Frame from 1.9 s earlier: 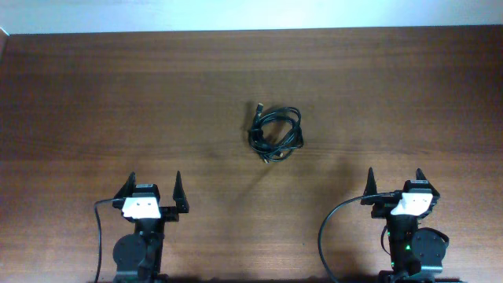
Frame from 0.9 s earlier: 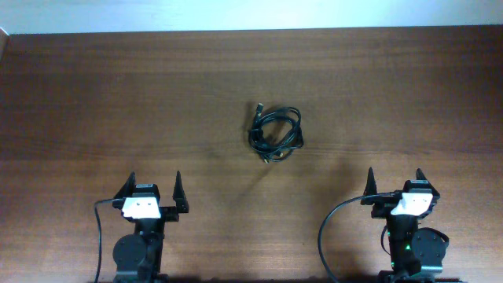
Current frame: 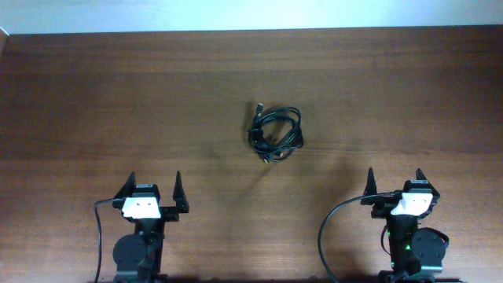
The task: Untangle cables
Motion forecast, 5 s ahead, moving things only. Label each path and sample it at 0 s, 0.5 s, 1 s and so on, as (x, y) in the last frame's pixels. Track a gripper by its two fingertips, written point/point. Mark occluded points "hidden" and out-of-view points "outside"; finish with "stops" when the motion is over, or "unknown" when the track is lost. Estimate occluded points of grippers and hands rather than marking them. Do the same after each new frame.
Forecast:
black cable: (277, 133) (277, 133) (277, 133) (277, 133) (277, 133) (277, 133) (277, 133) (281, 108) (289, 56) (294, 91) (292, 83)
black cable: (274, 134) (274, 134) (274, 134) (274, 134) (274, 134) (274, 134) (274, 134) (277, 110) (280, 64) (283, 106) (278, 93)
black cable: (276, 137) (276, 137) (276, 137) (276, 137) (276, 137) (276, 137) (276, 137) (278, 113) (279, 67) (284, 104) (279, 96)
robot's left gripper: (135, 174)/(177, 173) (135, 174)/(177, 173) (136, 176)/(178, 174) (114, 160)/(165, 160) (168, 121)/(207, 129) (228, 84)/(267, 98) (237, 126)/(268, 137) (252, 133)/(252, 133) (229, 57)/(229, 57) (255, 79)/(256, 79) (254, 70)/(254, 70)
robot's right gripper: (372, 170)/(415, 170) (372, 169)/(416, 170) (369, 168)/(412, 167) (363, 167)/(404, 163) (362, 165)/(402, 159) (380, 139)/(424, 140) (389, 154)/(431, 156) (390, 155)/(431, 157) (389, 153)/(428, 156) (370, 148)/(406, 144) (323, 102)/(352, 98)

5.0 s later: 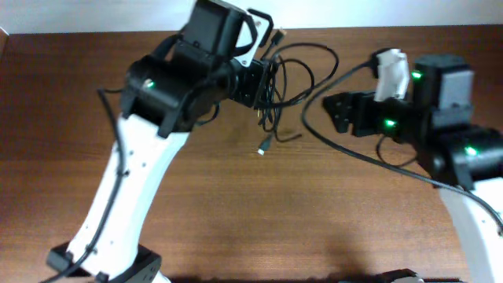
black cable: (292, 83) (281, 74) (281, 72) (281, 74) (200, 82) (143, 89) (231, 71) (259, 106) (259, 97) (255, 103) (255, 105)
black cable: (278, 93) (262, 83) (262, 81) (263, 82) (173, 91) (111, 101) (202, 78) (230, 100) (234, 97) (234, 101) (235, 103)
black cable: (279, 96) (263, 88) (263, 85) (265, 86) (184, 99) (125, 114) (196, 101) (209, 122) (211, 122) stops
robot's left gripper: (254, 70)/(254, 70) (234, 61)/(234, 61) (236, 61)/(236, 61) (236, 61)/(236, 61) (210, 63)/(210, 63) (78, 74)/(78, 74) (170, 53)/(170, 53) (219, 60)/(219, 60) (220, 59)/(220, 59) (219, 65)/(219, 65) (220, 65)/(220, 65)
robot's right gripper: (323, 102)/(352, 98) (335, 77)/(370, 68) (348, 40)/(373, 51) (310, 32)/(319, 40) (386, 55)/(386, 55) (501, 79)/(501, 79) (353, 81)/(353, 81) (316, 92)/(317, 92) (301, 113)/(318, 97) (293, 106)/(303, 84) (299, 102)/(310, 77)

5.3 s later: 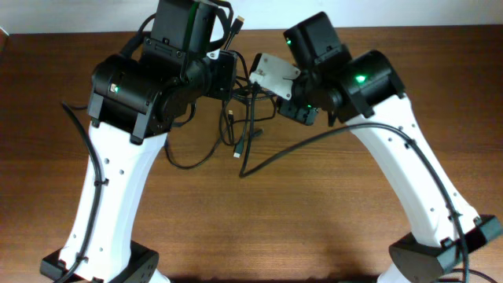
black cable: (255, 106) (269, 119) (285, 115) (303, 106) (423, 185) (357, 147) (327, 122) (338, 122) (340, 124) (339, 124) (332, 124)
black cable: (236, 104) (248, 127) (260, 129) (273, 126) (409, 208) (361, 171) (313, 149) (315, 148) (316, 148) (315, 148) (304, 148)
black cable: (214, 126) (222, 140) (233, 142) (245, 140) (401, 220) (359, 191) (311, 166) (313, 164) (314, 165) (313, 165) (299, 166)
robot's left gripper: (220, 65)/(220, 65) (202, 61)/(238, 68) (185, 65)/(236, 76) (190, 66)/(239, 76) (199, 62)/(247, 72) (203, 62)/(251, 73) (213, 65)/(260, 75) (270, 74)/(307, 81) (294, 90)/(330, 97) (299, 96)/(337, 105) (311, 111)/(311, 111)
robot's right gripper: (283, 100)/(287, 91) (297, 77)/(297, 77) (307, 69)/(307, 69) (339, 32)/(339, 32) (409, 31)/(409, 31) (314, 12)/(314, 12) (363, 0)/(363, 0) (410, 1)/(410, 1) (414, 5)/(414, 5) (414, 8)/(414, 8) (413, 10)/(414, 10)

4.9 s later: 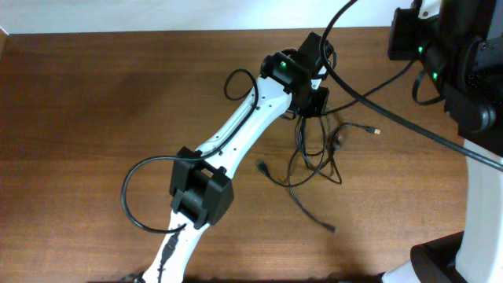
black cable: (336, 124) (351, 133) (413, 147) (449, 116) (455, 47) (443, 60) (428, 72) (416, 74) (409, 73) (412, 76) (410, 72)
black cable: (313, 148) (227, 137) (120, 112) (181, 103) (234, 108) (218, 118) (218, 119) (225, 121) stops
black cable: (310, 165) (222, 156) (121, 134) (173, 127) (226, 129) (211, 138) (209, 140) (217, 141) (223, 143) stops
robot's left gripper: (313, 109)/(313, 109) (193, 63)/(193, 63) (70, 72)/(70, 72) (166, 64)/(166, 64) (221, 57)/(221, 57) (204, 70)/(204, 70) (206, 70)/(206, 70) (221, 75)/(221, 75) stops
robot's right gripper: (414, 9)/(414, 9) (487, 11)/(487, 11) outside outside outside outside (477, 90)/(477, 90) (461, 67)/(461, 67) outside (501, 37)/outside (487, 40)/outside

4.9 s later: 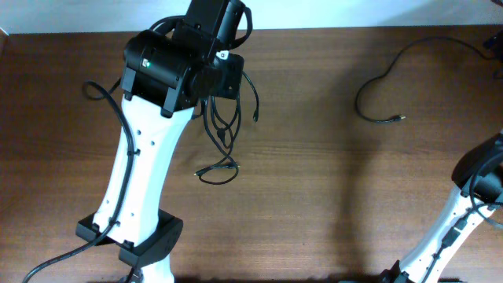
black cable: (410, 72) (410, 72) (410, 72) (410, 72) (410, 72) (410, 72) (409, 74) (425, 73) (497, 51) hidden (481, 77)
robot's left gripper: (219, 74)/(219, 74) (218, 74)/(219, 74) (218, 74)/(219, 74) (219, 74)/(219, 74) (220, 75)/(220, 75) (220, 75)/(221, 75) (221, 75)/(221, 76) (222, 76)/(222, 76) (222, 85)/(222, 85) (217, 75)/(217, 75) (217, 74)/(217, 74)
robot's right gripper: (492, 40)/outside (397, 60)/(433, 54) (362, 79)/(394, 81) (370, 79)/(397, 98) (344, 87)/(365, 108) (361, 94)/(373, 110) (356, 87)/(365, 99) (362, 75)/(362, 75) outside outside (492, 65)/(492, 65)

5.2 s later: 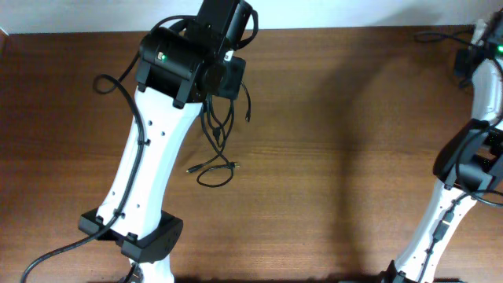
black cable: (481, 77) (464, 74) (456, 71) stops
black cable: (220, 123) (216, 125) (215, 126) (222, 116) (260, 94) (292, 96) (280, 85) (273, 103) (270, 113) (270, 109) (271, 105)
black cable: (216, 145) (214, 145) (213, 145) (218, 140) (249, 121) (275, 119) (263, 98) (256, 128) (252, 142) (255, 134) (257, 126)
robot's left gripper: (216, 74)/(216, 75) (212, 79)/(212, 79) (212, 79)/(212, 79) (220, 64)/(220, 64) (272, 32)/(272, 32) (281, 55)/(314, 62) (231, 23)/(278, 31) (225, 27)/(270, 36) (260, 50)/(292, 75) (262, 44)/(296, 67) outside
robot's right gripper: (475, 66)/(475, 66) (435, 56)/(466, 59) (478, 20)/outside (399, 29)/(433, 34) (370, 23)/(417, 6) (377, 25)/(425, 6) (378, 27)/(427, 10) (376, 28)/(425, 11) (376, 28)/(425, 12) (364, 31)/(408, 25) (332, 37)/(373, 29)

